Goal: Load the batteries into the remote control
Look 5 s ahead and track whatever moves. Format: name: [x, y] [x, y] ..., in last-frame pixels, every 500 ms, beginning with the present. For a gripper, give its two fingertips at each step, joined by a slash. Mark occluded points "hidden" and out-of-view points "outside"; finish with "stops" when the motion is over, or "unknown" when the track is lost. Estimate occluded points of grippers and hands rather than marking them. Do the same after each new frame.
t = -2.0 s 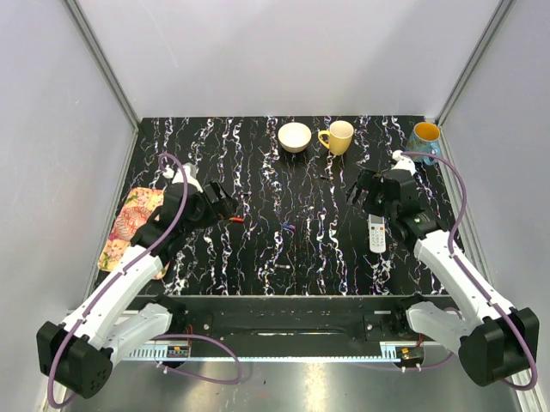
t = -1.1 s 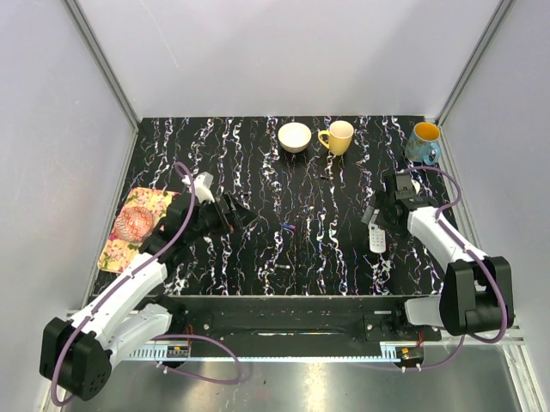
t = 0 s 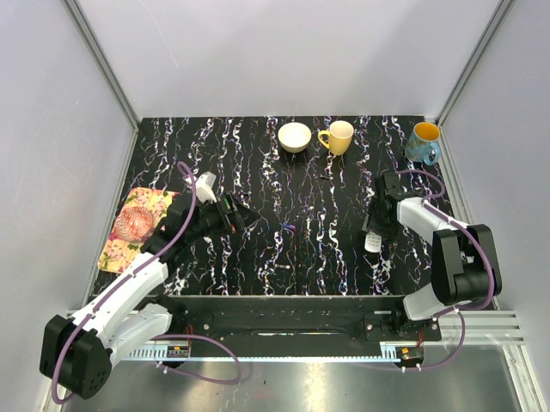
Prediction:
white remote control: [375, 232] [369, 231] [313, 216] [276, 213] [264, 219] [264, 221] [264, 221] [264, 221] [264, 221] [266, 217] [270, 210]
robot's left gripper: [241, 219]/[260, 216] [241, 220]/[259, 217] [225, 221]/[245, 215] [216, 227]/[237, 219] [203, 233]/[224, 220] [201, 232]/[223, 219] [223, 212]/[250, 205] [249, 208]/[275, 208] [249, 211]/[272, 212] [254, 210]/[267, 211] [263, 187]/[275, 187]
robot's right gripper: [367, 233]/[381, 238] [360, 232]/[374, 236] [300, 211]/[314, 211] [265, 208]/[279, 209] [260, 223]/[273, 225] [255, 229]/[282, 232] [299, 221]/[328, 223] [306, 230]/[335, 229] [307, 232]/[336, 231] [309, 231]/[338, 231] [305, 220]/[332, 220]

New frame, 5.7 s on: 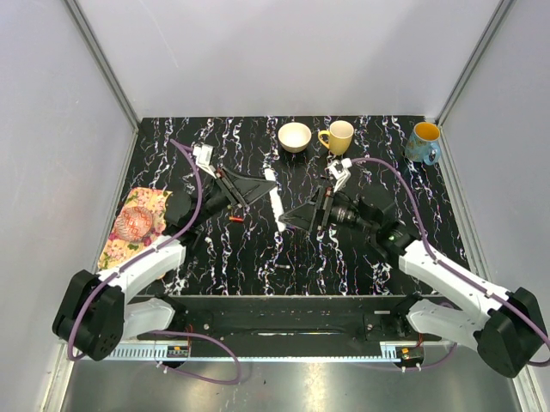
white remote control: [275, 200] [279, 198] [283, 197] [287, 195] [296, 209] [295, 209] [295, 209] [283, 209] [263, 210] [254, 205] [249, 204]
white battery cover: hidden hidden hidden [291, 211] [300, 224] [299, 224] [298, 224] [287, 224] [270, 223] [264, 218] [260, 216]
robot's left gripper: [274, 179]/[275, 180] [274, 179]/[275, 181] [274, 179]/[275, 181] [260, 179]/[271, 178] [269, 191]/[292, 189] [278, 199]/[297, 198] [295, 195]/[299, 194] [287, 194]/[291, 194] [264, 195]/[266, 194] [249, 188]/[251, 189] [247, 192]/[250, 192]
robot's right gripper: [281, 217]/[291, 213] [275, 215]/[281, 212] [274, 218]/[275, 216] [286, 212]/[294, 208] [295, 223]/[308, 220] [293, 225]/[306, 221] [292, 225]/[305, 221] [289, 224]/[311, 218] [286, 227]/[302, 225] [277, 222]/[290, 225] [268, 212]/[276, 217]

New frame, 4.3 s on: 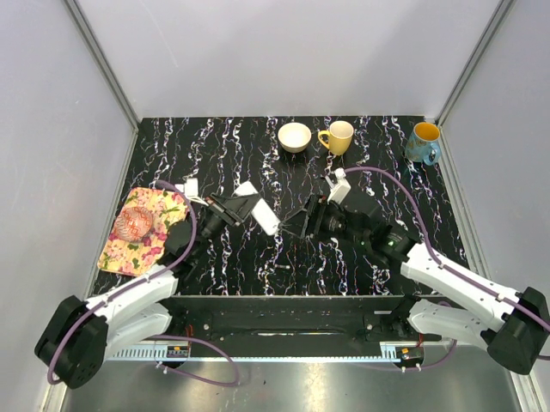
white remote control: [258, 209] [250, 203] [248, 204] [249, 206] [249, 207] [250, 208] [252, 209] [260, 214] [271, 223] [276, 231] [271, 227]
white battery cover: [267, 221] [261, 216] [259, 217] [259, 219] [259, 220] [259, 221] [261, 222] [271, 228] [285, 236] [296, 242] [302, 249]
robot's left gripper: [256, 193]/[258, 193] [246, 189]/[249, 189] [245, 191]/[248, 191] [245, 191]/[248, 191] [245, 191]/[248, 191] [247, 195]/[250, 195] [248, 196]/[251, 196] [256, 200]/[259, 200] [269, 210]/[272, 209] [274, 222]/[277, 221] [268, 211]/[271, 210]
robot's right gripper: [280, 225]/[294, 226] [274, 216]/[282, 220] [264, 214]/[272, 221] [262, 212]/[269, 219] [261, 214]/[267, 220] [265, 221]/[269, 225] [269, 221]/[273, 225] [276, 231]/[281, 234] [289, 238]/[295, 241] [294, 244]/[299, 248] [298, 242]/[305, 246]

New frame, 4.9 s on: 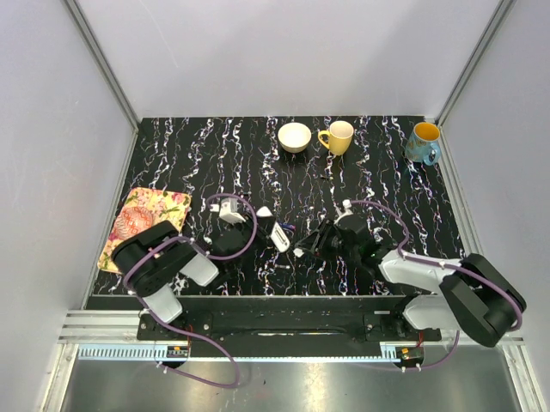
white remote control: [273, 229] [257, 210] [254, 222] [251, 234] [249, 241] [246, 241] stops
robot's left gripper: [271, 216]/[274, 215] [254, 197]/[256, 196] [243, 216]/[245, 215] [253, 223]/[252, 222] [251, 223]/[250, 223] [247, 225]/[247, 225] stops
robot's right gripper: [297, 244]/[303, 248] [303, 223]/[319, 226] [302, 213]/[322, 213] [294, 227]/[312, 221] [283, 222]/[302, 215] [284, 223]/[307, 226] [283, 220]/[305, 225] [279, 222]/[297, 225] [279, 221]/[297, 226] [280, 223]/[298, 228] [285, 225]/[297, 228]

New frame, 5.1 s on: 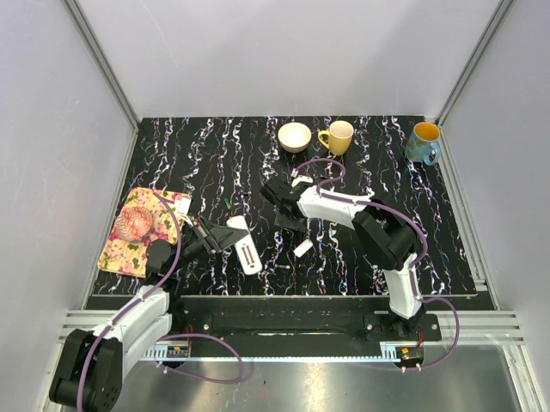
robot's right gripper: [285, 225]/[297, 228] [295, 222]/[306, 215] [308, 228]/[312, 218] [297, 233]/[301, 222] [295, 234]/[303, 219] [290, 204]/[303, 194] [296, 203]/[309, 208] [296, 222]/[309, 227] [297, 228]/[306, 231] [304, 230]/[304, 230] [301, 217]/[301, 217]

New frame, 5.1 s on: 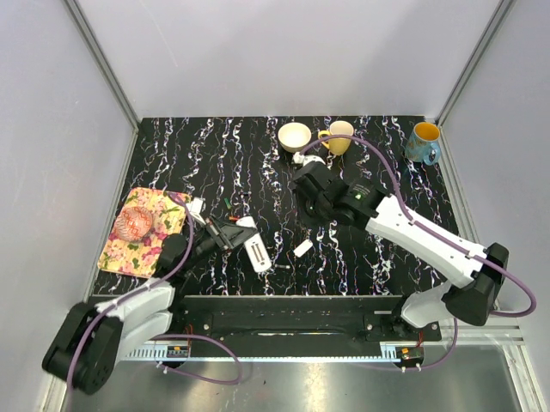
white remote control: [253, 244] [267, 236] [272, 232] [273, 230] [273, 230] [274, 231] [276, 233] stops
robot's left gripper: [255, 229]/[256, 228] [272, 218]/[272, 217] [276, 217]/[277, 216] [274, 214]/[274, 213] [275, 215]/[275, 214] [275, 216]/[276, 215] [278, 220]/[278, 218] stops
robot's right gripper: [299, 222]/[299, 222] [289, 252]/[289, 252] [280, 249]/[280, 249] [280, 245]/[280, 245] stops

